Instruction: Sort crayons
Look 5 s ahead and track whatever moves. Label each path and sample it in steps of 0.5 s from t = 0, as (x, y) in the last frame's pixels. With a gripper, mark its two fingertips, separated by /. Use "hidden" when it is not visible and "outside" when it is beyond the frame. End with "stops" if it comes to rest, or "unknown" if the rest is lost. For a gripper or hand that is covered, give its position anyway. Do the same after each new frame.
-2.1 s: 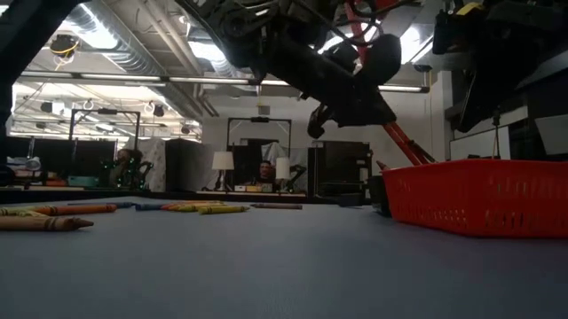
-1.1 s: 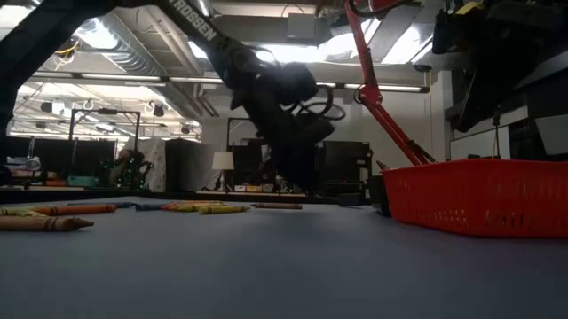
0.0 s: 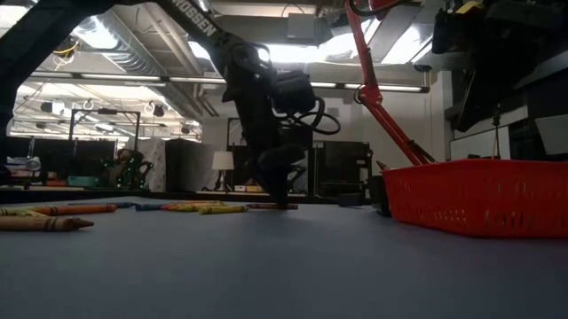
brown crayon: (272, 206) (295, 204) (330, 187) (412, 132) (455, 69) (465, 89) hidden hidden hidden hidden hidden
robot's left gripper: (283, 210)/(284, 211) (311, 205)/(311, 205) (337, 195)/(338, 194) (442, 114)/(443, 113) (467, 47)/(468, 46) (452, 62)/(458, 57) (436, 59)/(442, 53) (340, 73)/(343, 66) (334, 64)/(334, 54) (317, 59)/(315, 47) (227, 168)/(230, 167)
robot's right gripper: (465, 126)/(463, 133) (465, 126)/(463, 133) (465, 126)/(463, 133) (465, 126)/(463, 133) (464, 127)/(462, 132) (463, 126)/(462, 132) (463, 126)/(462, 132) (456, 123)/(455, 130) (441, 136)/(442, 140) (391, 115)/(397, 120) (386, 121)/(392, 125)

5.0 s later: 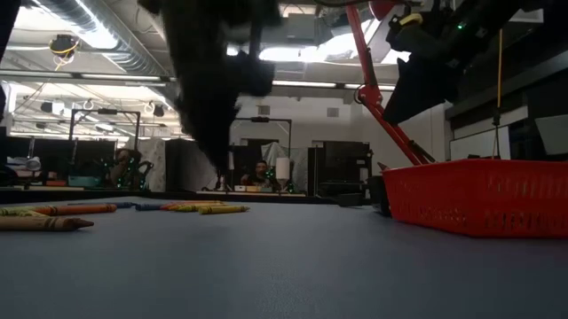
yellow crayon: (224, 210) (224, 210) (233, 209) (306, 167) (346, 103) (350, 93) (352, 92) (353, 92) (396, 102) (466, 117) hidden
robot's left gripper: (223, 174)/(225, 174) (219, 210)/(223, 211) (224, 216)/(225, 216) (302, 174)/(302, 174) (349, 102)/(350, 102) (353, 92)/(354, 91) (353, 92)/(354, 91) (353, 92)/(354, 91) (350, 99)/(354, 93) (339, 124)/(346, 114) (309, 145)/(315, 139)
robot's right gripper: (386, 121)/(392, 125) (386, 122)/(392, 126) (381, 118)/(388, 123) (368, 105)/(376, 113) (356, 90)/(365, 101) (353, 84)/(360, 96) (343, 69)/(349, 82) (346, 75)/(347, 76) (357, 91)/(358, 91) (446, 110)/(446, 111) (499, 129)/(498, 130)

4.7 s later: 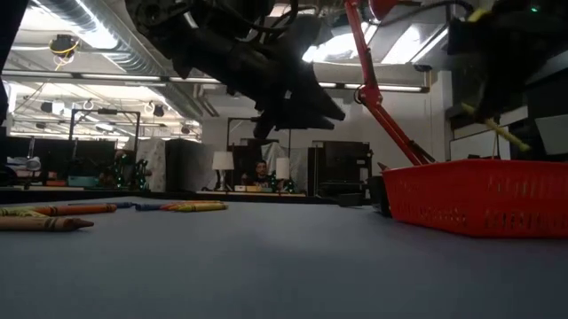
blue crayon: (102, 206) (102, 206) (102, 206) (102, 206) (101, 205) (112, 199) (190, 150) (300, 44) (301, 20) (300, 20) (306, 27)
robot's left gripper: (337, 127)/(344, 118) (269, 146)/(274, 141) (149, 157)/(152, 157) (117, 199)/(121, 201) (116, 210)/(120, 211) (121, 210)/(121, 210) (206, 160)/(206, 160) (311, 27)/(311, 27) (314, 0)/outside outside (313, 4)/outside
robot's right gripper: (482, 122)/(482, 123) (503, 130)/(503, 130) (511, 128)/(508, 132) (509, 127)/(505, 131) (489, 118)/(486, 124) (451, 93)/(450, 103) (416, 68)/(416, 82) (353, 47)/(352, 61) (305, 12)/(305, 28) (298, 9)/(298, 22) (299, 18)/(299, 21)

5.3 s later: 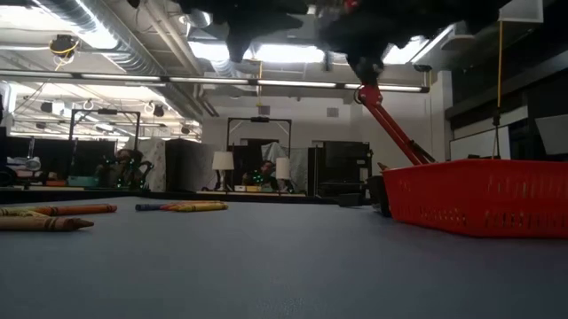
blue crayon: (327, 46) (488, 42) (557, 73) hidden hidden hidden hidden hidden hidden hidden hidden
orange crayon: (71, 210) (71, 210) (71, 210) (71, 210) (71, 210) (71, 210) (71, 210) (72, 210) (85, 208) (140, 181) (240, 88)
robot's left gripper: (306, 21)/(308, 9) (290, 28)/(290, 14) (289, 27)/(289, 14) (281, 52)/(282, 41) (203, 142)/(206, 138) (135, 172)/(139, 173) (112, 202)/(117, 203) (107, 213)/(111, 213) (114, 215)/(115, 215) (173, 192)/(173, 192) (277, 53)/(277, 52)
robot's right gripper: (321, 41)/(321, 43) (488, 45)/(485, 50) outside outside outside outside outside outside outside outside/(562, 104) (433, 11)/(427, 35)

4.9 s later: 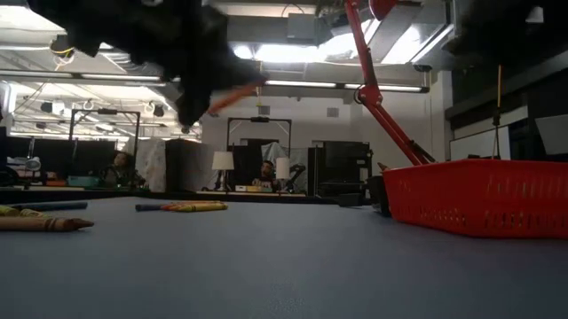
orange crayon: (238, 95) (250, 62) (263, 29) (280, 7) (318, 28) (356, 49) (387, 66) hidden hidden hidden hidden
robot's left gripper: (264, 87)/(264, 86) outside outside outside outside (285, 16)/(285, 4) (271, 71)/(270, 59) (270, 73)/(270, 61) (235, 99)/(235, 89) (127, 155)/(130, 150) (68, 175)/(74, 175)
robot's right gripper: (466, 30)/(456, 54) outside outside/(279, 13) outside/(275, 3) outside (280, 21)/(280, 22) (408, 47)/(407, 49) outside outside outside outside

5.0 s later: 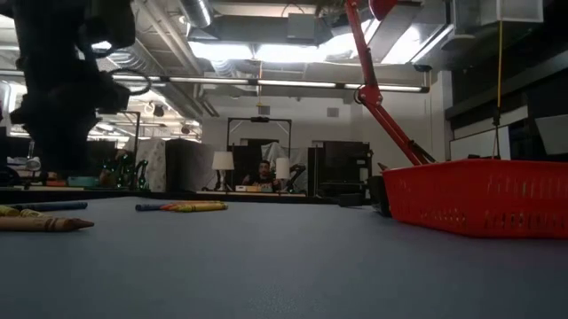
dark blue crayon: (46, 206) (46, 206) (48, 206) (68, 199) (123, 159) (211, 55) (243, 3) (277, 4) (299, 10) (322, 16) (448, 24)
robot's left gripper: (68, 175)/(74, 175) (62, 211)/(70, 210) (62, 214)/(67, 213) (72, 213)/(74, 212) (166, 164)/(167, 162) (226, 52)/(226, 50) (245, 14)/(245, 12) outside (315, 2)/outside (315, 12)/outside (313, 37)/(317, 23)
robot's right gripper: outside outside outside outside outside/(544, 51) outside/(396, 25) outside/(295, 9) (283, 2)/(282, 28) (283, 15)/(283, 22) (313, 33)/(312, 36) (505, 62)/(503, 65)

